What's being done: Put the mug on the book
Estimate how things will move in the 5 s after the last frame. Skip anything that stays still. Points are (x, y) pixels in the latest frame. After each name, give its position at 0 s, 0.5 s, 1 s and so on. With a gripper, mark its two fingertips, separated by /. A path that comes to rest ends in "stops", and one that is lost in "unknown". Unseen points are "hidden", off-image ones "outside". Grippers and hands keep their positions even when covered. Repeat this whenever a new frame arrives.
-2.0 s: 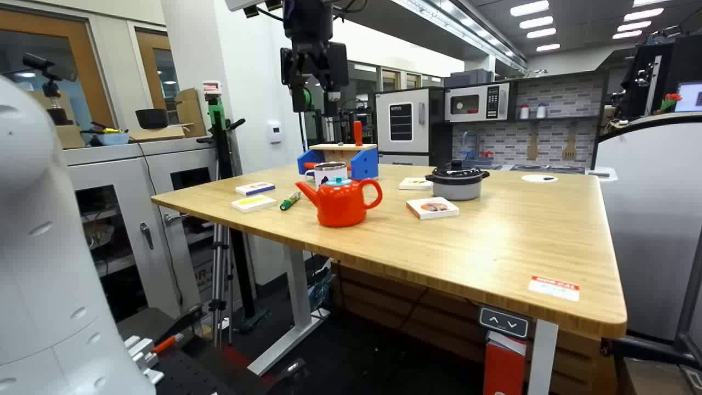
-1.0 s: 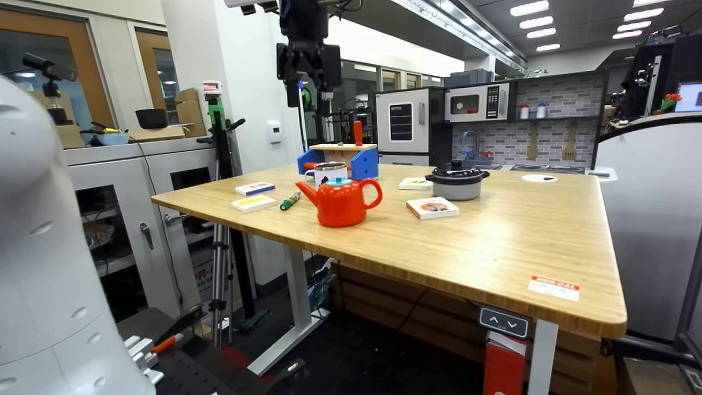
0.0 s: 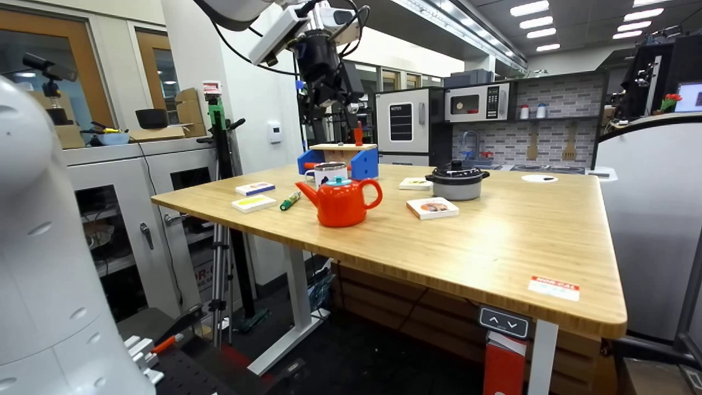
gripper: (353, 128)/(322, 143) (331, 118)/(301, 134) (329, 115)/(299, 137) (308, 116)/(280, 136) (282, 128)/(255, 137) (274, 134)/(247, 136) (279, 135)/(252, 135) (280, 126)/(251, 128) (271, 141)/(242, 142) stops

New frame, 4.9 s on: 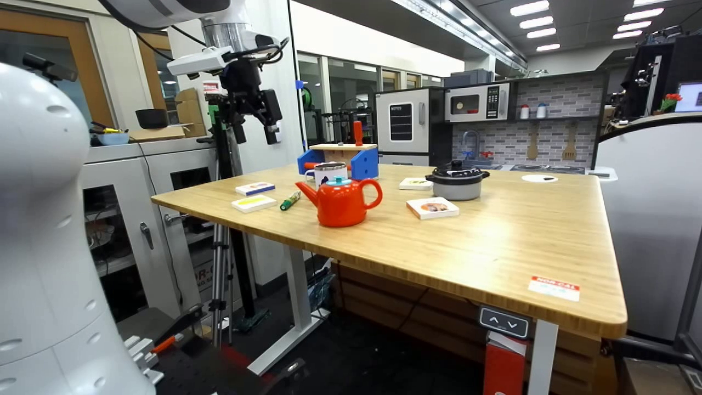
gripper: (272, 142)/(243, 143) (272, 142)/(243, 143) (272, 142)/(243, 142) (280, 111)/(250, 119) (291, 111)/(263, 118) (293, 132)/(266, 136) (294, 134)/(267, 138) (292, 135)/(265, 139) (303, 135)/(277, 141) (299, 133)/(276, 139) (297, 145)/(278, 150)

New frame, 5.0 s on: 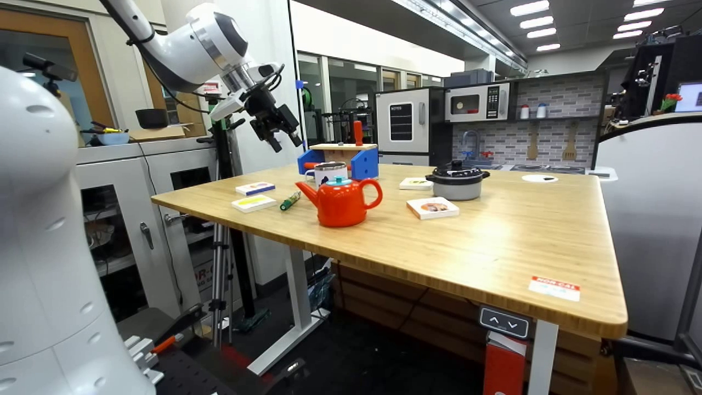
gripper: (297, 145)/(278, 150) (296, 158)/(277, 162) (300, 162)/(282, 167) (290, 161)/(273, 165) (290, 161)/(274, 165) (292, 161)/(278, 166) (286, 159)/(276, 165) (286, 160)/(276, 167) (289, 165)/(279, 171) (303, 163)/(292, 169) (301, 166)/(289, 172)

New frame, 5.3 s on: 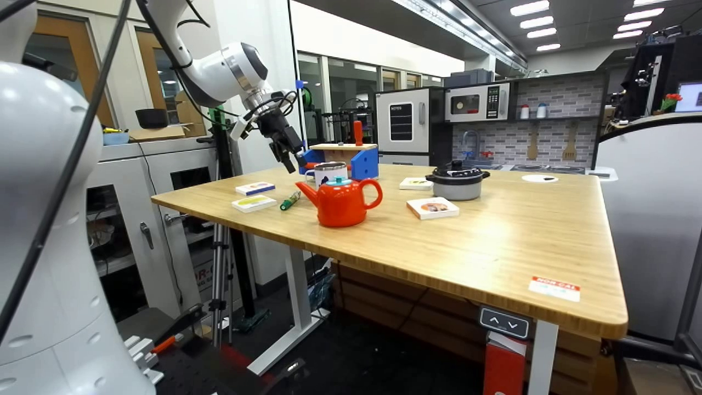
gripper: (303, 166)/(292, 172) (316, 156)/(304, 170) (314, 155)/(302, 169) (313, 157)/(300, 171) (312, 155)/(300, 168) (321, 145)/(312, 162) (318, 135)/(315, 154) (315, 138)/(316, 155) (309, 136)/(311, 153) (315, 134)/(317, 152) (342, 120)/(342, 141)

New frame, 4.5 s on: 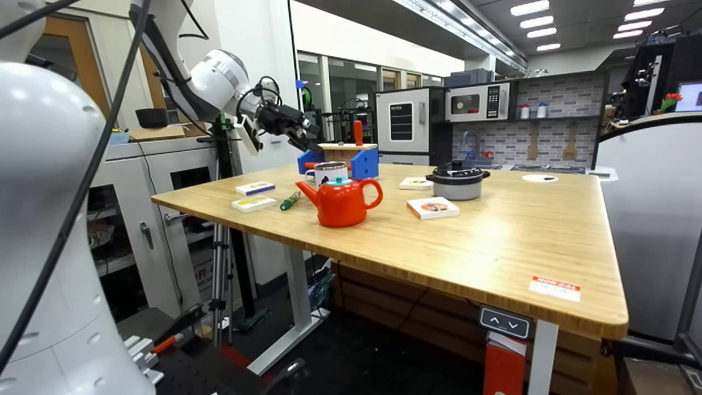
gripper: (317, 133)/(319, 151) (342, 120)/(342, 141) (328, 114)/(326, 135) (328, 115)/(327, 136) (318, 125)/(316, 145) (306, 141)/(305, 160) (297, 154)/(296, 171) (304, 163)/(304, 179) (306, 170)/(306, 184) stops

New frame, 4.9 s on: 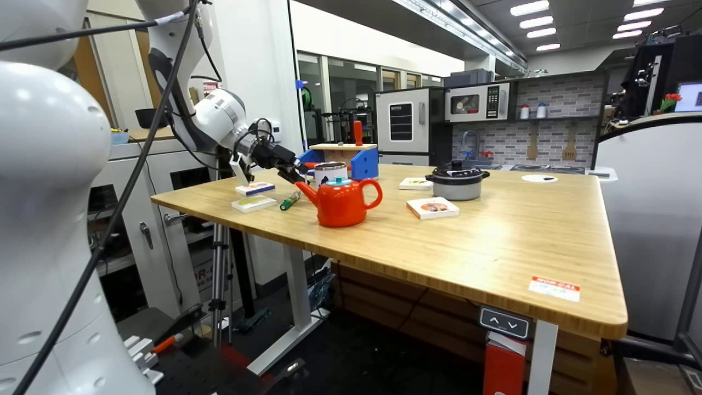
white mug with purple print: (330, 180) (330, 180) (331, 178) (331, 176) (332, 173) (331, 166) (321, 154) (311, 146) (306, 143) (310, 137) (299, 136)
gripper: (306, 172)/(306, 185) (308, 172)/(308, 185) (312, 175)/(312, 183) (313, 177)/(313, 180) (314, 177)/(314, 179) (314, 171)/(314, 173) (306, 158)/(306, 160) (291, 144)/(290, 148) (291, 145)/(291, 149) (297, 139)/(296, 143) (288, 136)/(286, 140)

